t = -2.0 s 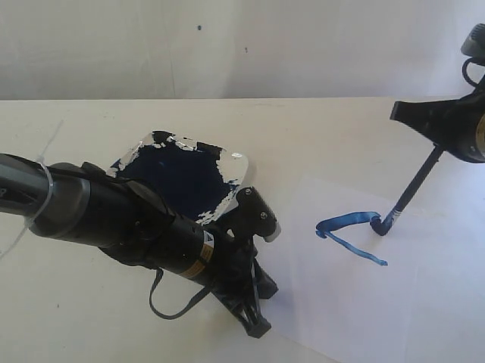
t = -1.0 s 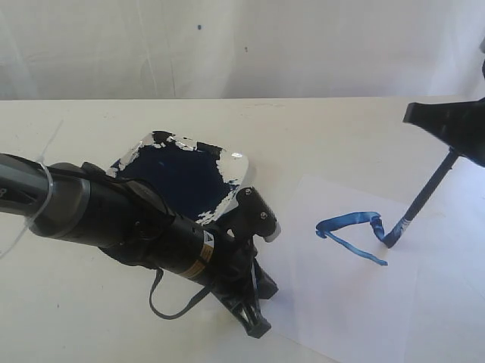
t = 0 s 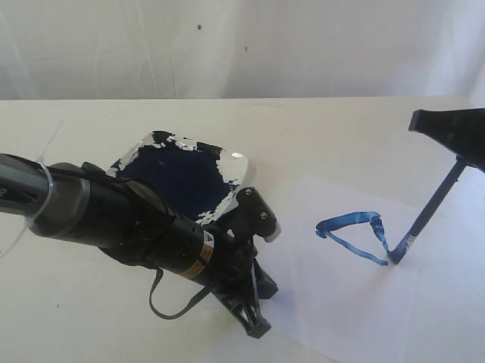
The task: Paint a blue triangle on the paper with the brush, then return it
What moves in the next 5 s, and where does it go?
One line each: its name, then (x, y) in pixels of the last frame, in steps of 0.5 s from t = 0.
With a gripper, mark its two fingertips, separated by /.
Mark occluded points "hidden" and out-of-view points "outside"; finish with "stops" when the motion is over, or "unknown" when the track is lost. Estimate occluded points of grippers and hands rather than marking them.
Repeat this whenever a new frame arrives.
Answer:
black paintbrush: (456, 171) (456, 174) (424, 160) (391, 146) (393, 155) (424, 160) (451, 174) (438, 145) (429, 130) (428, 136) (427, 142)
robot's right gripper: (457, 140)/(467, 143) (457, 144)/(467, 147) (456, 139)/(466, 142) (386, 94)/(394, 96) (388, 130)/(396, 131) (418, 132)/(427, 133) (449, 142)/(459, 143) (428, 106)/(438, 107) (418, 95)/(428, 96) (414, 107)/(423, 108) (420, 120)/(429, 121)

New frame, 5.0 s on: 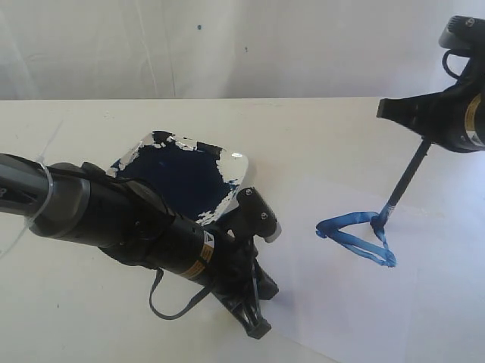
black paintbrush: (427, 142) (439, 152) (446, 163) (449, 171) (442, 136) (415, 99) (367, 61) (256, 72) (212, 135) (227, 142) (233, 159)
robot's left gripper: (271, 292)/(273, 294) (271, 292)/(273, 294) (274, 294)/(275, 297) (274, 295)/(276, 297) (274, 294)/(276, 297) (254, 176)/(256, 178) (72, 105)/(76, 106) outside outside stops
robot's right gripper: (420, 120)/(429, 121) (435, 128)/(444, 130) (443, 137)/(453, 138) (449, 140)/(459, 141) (442, 104)/(452, 106) (429, 80)/(439, 81) (386, 15)/(394, 18) (285, 26)/(291, 31) (240, 105)/(243, 111) (244, 134)/(246, 141) (264, 154)/(265, 161)

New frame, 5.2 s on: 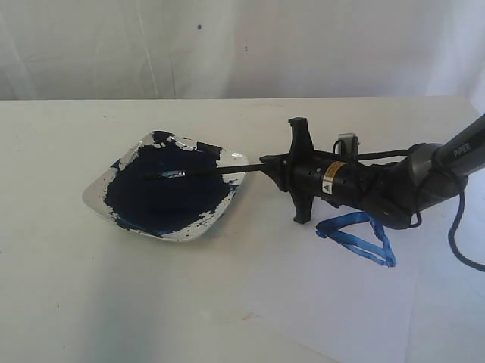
black paintbrush: (233, 169) (237, 169) (239, 173) (240, 178) stops
robot's right gripper: (262, 158)/(263, 164) (266, 160)/(267, 167) (263, 160)/(264, 166) (263, 156)/(266, 172) (241, 154)/(256, 189) (259, 160)/(270, 181) (361, 126)/(361, 126) (377, 107)/(377, 107) outside outside outside

